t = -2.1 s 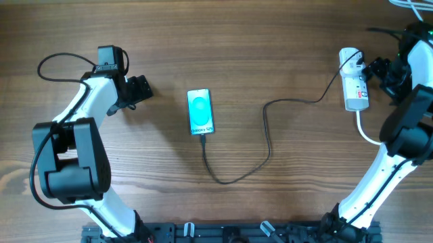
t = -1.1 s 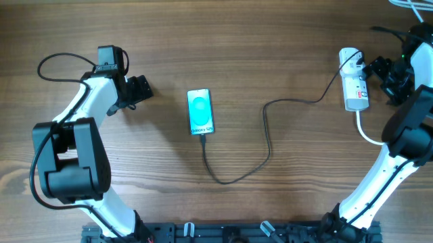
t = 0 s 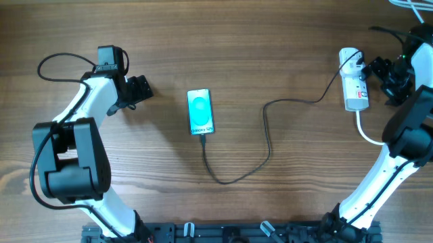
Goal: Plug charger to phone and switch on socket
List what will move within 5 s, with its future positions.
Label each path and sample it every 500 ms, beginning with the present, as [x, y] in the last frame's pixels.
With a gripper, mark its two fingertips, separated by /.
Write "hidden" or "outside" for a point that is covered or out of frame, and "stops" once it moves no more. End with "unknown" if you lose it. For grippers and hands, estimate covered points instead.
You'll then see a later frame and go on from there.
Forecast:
robot's right gripper: [363, 81]/[385, 102] [364, 79]/[386, 101] [364, 78]/[386, 99] [363, 77]/[385, 98] [360, 79]/[382, 100] [363, 84]/[389, 103] [365, 68]/[392, 86] [356, 67]/[381, 85] [352, 64]/[376, 83] [357, 65]/[381, 84] [358, 69]/[382, 87]

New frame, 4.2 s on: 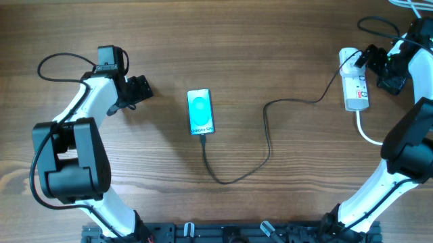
robot's left gripper: [119, 105]/[146, 93] [119, 105]/[146, 93] [119, 105]/[146, 93] [119, 105]/[146, 93] [119, 105]/[146, 93] [119, 105]/[146, 93] [119, 105]/[146, 93] [119, 105]/[146, 93] [119, 105]/[146, 93] [104, 82]/[135, 67] [96, 74]/[129, 59]
robot's right gripper: [356, 65]/[380, 84] [358, 65]/[383, 84] [356, 68]/[381, 87] [358, 65]/[383, 83] [357, 74]/[383, 92] [369, 68]/[399, 84] stops

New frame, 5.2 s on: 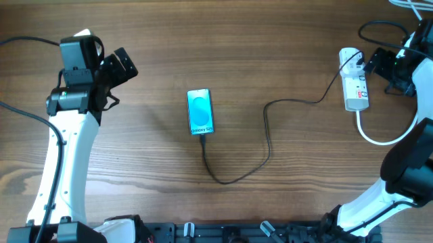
robot's left gripper: [94, 75]/[126, 59] [116, 62]/[147, 51] [129, 117]/[158, 107] [133, 138]/[161, 130] [132, 148]/[161, 142] [124, 136]/[155, 132] [115, 128]/[151, 129] stops
robot's right gripper: [369, 68]/[399, 83] [369, 68]/[399, 83] [369, 68]/[399, 83] [369, 68]/[399, 83] [369, 68]/[399, 83] [369, 68]/[399, 83] [369, 68]/[399, 83] [369, 68]/[399, 83] [369, 68]/[399, 83] [369, 67]/[399, 83] [394, 42]/[431, 60]

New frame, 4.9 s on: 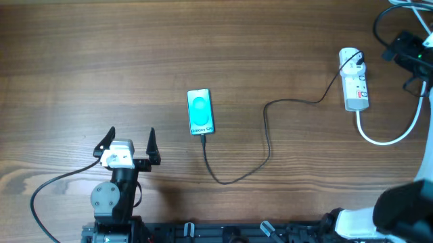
robot's right gripper: [393, 46]/[429, 64] [380, 27]/[425, 41] [376, 31]/[423, 41] [327, 55]/[362, 55] [324, 105]/[351, 113] [313, 119]/[343, 124] [305, 128]/[339, 125] [306, 127]/[342, 121] stops

